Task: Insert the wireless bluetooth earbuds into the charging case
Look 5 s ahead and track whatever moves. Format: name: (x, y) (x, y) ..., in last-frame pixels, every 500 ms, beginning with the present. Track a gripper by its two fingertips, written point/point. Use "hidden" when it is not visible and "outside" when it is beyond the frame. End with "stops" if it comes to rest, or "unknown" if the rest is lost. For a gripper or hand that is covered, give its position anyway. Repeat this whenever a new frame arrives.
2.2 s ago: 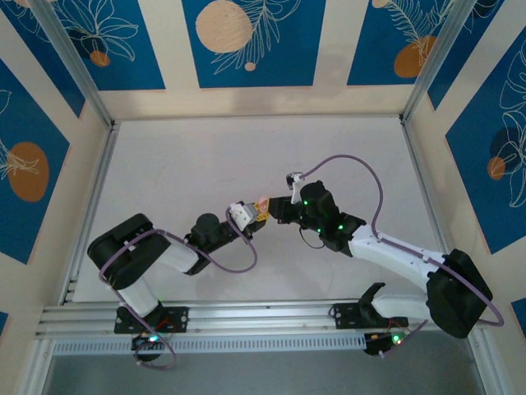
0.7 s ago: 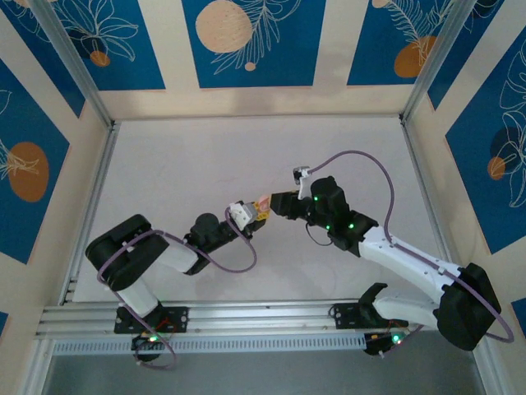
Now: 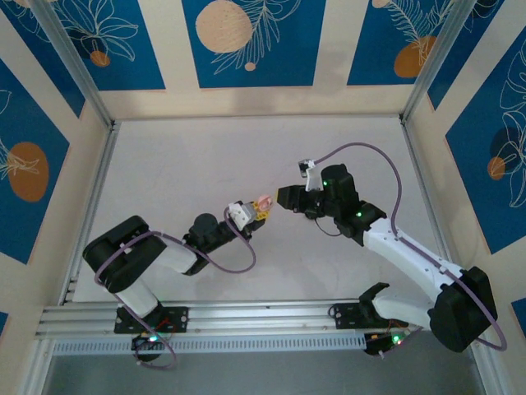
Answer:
robot's right gripper: (276, 193)/(283, 192) (273, 196)/(278, 196) (270, 197)/(273, 196) (270, 197)/(273, 197) (269, 199)/(273, 199) (270, 202)/(274, 201) (271, 202)/(277, 202) (271, 197)/(276, 197) (271, 201)/(274, 200) (270, 206)/(273, 206) (273, 202)/(279, 201)

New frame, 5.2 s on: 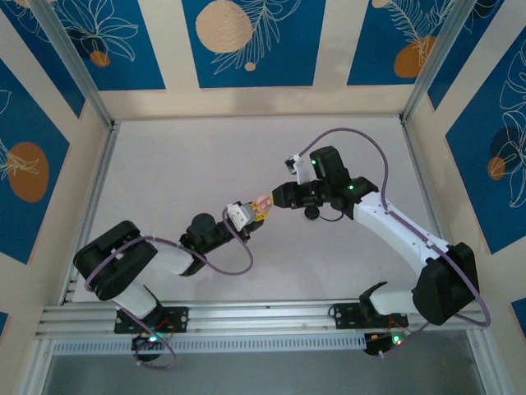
pink earbud charging case: (263, 202) (263, 203) (263, 205) (264, 203) (264, 204) (264, 206) (268, 210) (271, 212) (274, 210) (277, 209) (272, 215)
robot's left gripper: (264, 207)/(267, 211) (264, 208)/(267, 211) (264, 209)/(266, 213) (264, 208)/(267, 211) (264, 208)/(267, 211) (264, 210)/(266, 214) (266, 211)/(268, 215) (273, 216)/(275, 220) (273, 215)/(275, 219) (276, 209)/(278, 213) (267, 219)/(270, 220)
robot's right gripper: (271, 199)/(277, 198) (268, 202)/(272, 201) (267, 205)/(270, 204) (272, 201)/(278, 201) (271, 202)/(273, 202) (270, 205)/(272, 205) (275, 192)/(283, 190) (271, 198)/(276, 194) (273, 210)/(275, 207) (295, 195)/(300, 195) (302, 195)/(308, 197)

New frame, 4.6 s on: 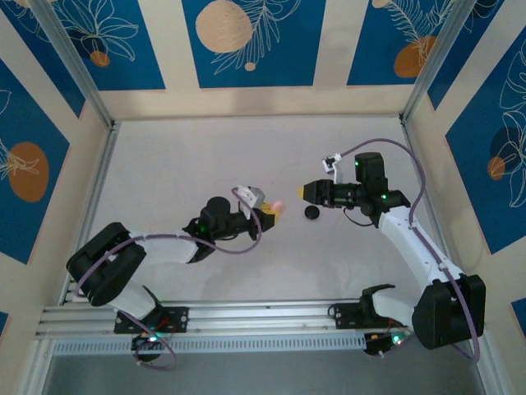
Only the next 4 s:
pink earbud charging case: (278, 208) (270, 217) (265, 228) (264, 234) stops
robot's left gripper: (277, 211)/(279, 213) (266, 222)/(269, 223) (266, 232)/(270, 232) (257, 238)/(267, 237) (204, 197)/(232, 196) (148, 192)/(180, 191) (155, 199)/(184, 201) (149, 186)/(178, 185) (151, 187)/(179, 187)
robot's right gripper: (298, 193)/(303, 194) (302, 195)/(308, 197) (302, 198)/(308, 200) (303, 199)/(310, 201) (319, 185)/(341, 190) (342, 186)/(367, 190) (342, 186)/(368, 188) (330, 184)/(355, 183) (331, 184)/(356, 183)

